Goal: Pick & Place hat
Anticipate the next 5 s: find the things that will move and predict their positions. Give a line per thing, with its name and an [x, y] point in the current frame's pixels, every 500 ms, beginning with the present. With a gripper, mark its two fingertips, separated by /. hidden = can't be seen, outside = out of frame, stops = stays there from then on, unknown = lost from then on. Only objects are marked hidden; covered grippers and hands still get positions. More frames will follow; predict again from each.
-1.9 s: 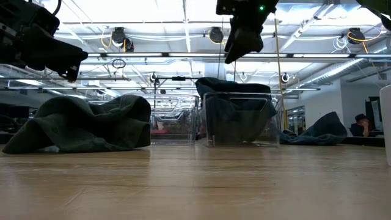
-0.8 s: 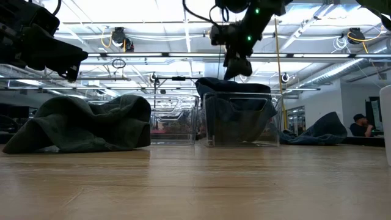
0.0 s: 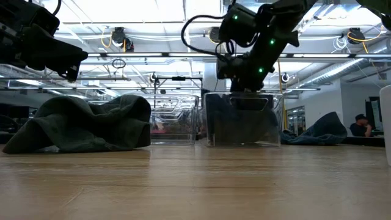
robot's right gripper: [232, 110]/[230, 97] [225, 102]/[225, 89] [224, 86]/[224, 75] [235, 55]/[235, 48] [268, 39]/[268, 37] [293, 53]/[289, 51] [293, 57]/[294, 54] [289, 65]/[302, 65] [311, 83]/[328, 82] [330, 102]/[351, 101] [323, 114]/[342, 114]

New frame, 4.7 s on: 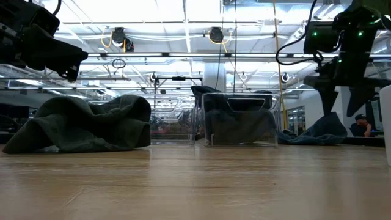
blue denim bucket hat: [318, 131] [318, 131] [318, 131] [318, 132] [318, 132] [317, 133] [315, 133] [311, 129] [304, 118] [310, 108] [312, 89]
robot's right gripper: [323, 108]/[343, 108] [324, 117]/[343, 117] [325, 124]/[344, 125] [322, 130]/[341, 132] [324, 133]/[343, 136] [331, 134]/[338, 135] [334, 133]/[334, 133] [322, 122]/[322, 122] [312, 92]/[312, 92] [311, 74]/[311, 74] [312, 57]/[312, 57]

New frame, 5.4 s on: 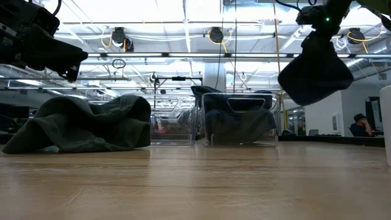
blue denim bucket hat: [315, 75] [301, 59] [283, 47] [267, 39] [253, 37] [240, 47] [242, 64] [241, 77] [238, 84] [235, 88] [233, 91]
robot's right gripper: [315, 41]/[315, 41] [300, 29]/[300, 29] [284, 17]/[284, 17] [269, 7]/[269, 7] [253, 4]/[253, 4] [240, 12]/[240, 12] [241, 28]/[241, 28] [231, 54]/[231, 54] [214, 62]/[214, 62] [207, 73]/[207, 73] [204, 81]/[204, 81]

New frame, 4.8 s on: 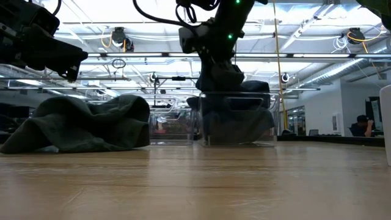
blue denim bucket hat: [233, 90] [233, 92] [233, 92] [233, 90] [234, 89] [234, 89] [234, 89] [233, 89] [232, 90] [237, 88] [243, 84]
dark blue bucket hat: [234, 119] [233, 119] [234, 119] [234, 119] [234, 119] [234, 119] [234, 119] [234, 119] [233, 119] [239, 119] [244, 120]
clear plastic bin: [239, 119] [238, 119] [238, 119] [238, 119] [238, 119] [238, 119] [238, 119] [238, 119] [237, 119] [243, 119] [247, 119]
robot's right gripper: [204, 81]/[204, 81] [206, 81]/[205, 78] [208, 86]/[206, 75] [215, 79]/[214, 71] [218, 63]/[216, 61] [204, 44]/[203, 42] [203, 63]/[205, 59] [213, 100]/[213, 96] [212, 113]/[212, 109] [211, 92]/[211, 88] [210, 63]/[209, 58]

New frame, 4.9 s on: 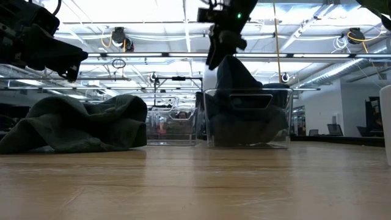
robot's left gripper: [88, 55]/[82, 51] [88, 55]/[82, 52] [88, 55]/[82, 52] [88, 55]/[82, 51] [88, 55]/[82, 51] [88, 55]/[82, 51] [88, 55]/[82, 51] [88, 55]/[82, 51] [88, 55]/[82, 51] [89, 44]/[84, 40] [101, 58]/[98, 53]
robot's right gripper: [210, 67]/[209, 62] [208, 31]/[210, 30] outside/[197, 8] outside outside outside/[273, 7] [286, 29]/[282, 38] [293, 41]/[289, 49] [292, 55]/[290, 60] stops

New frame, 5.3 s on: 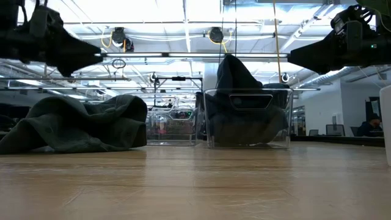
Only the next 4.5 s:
robot's left gripper: [103, 58]/[101, 49] [98, 33]/[101, 24] [103, 6]/[111, 1] outside/[116, 2] outside/[115, 12] [104, 10]/[107, 24] [112, 39]/[111, 51] [115, 71]/[115, 80] [95, 82]/[99, 86] [79, 94]/[80, 95]

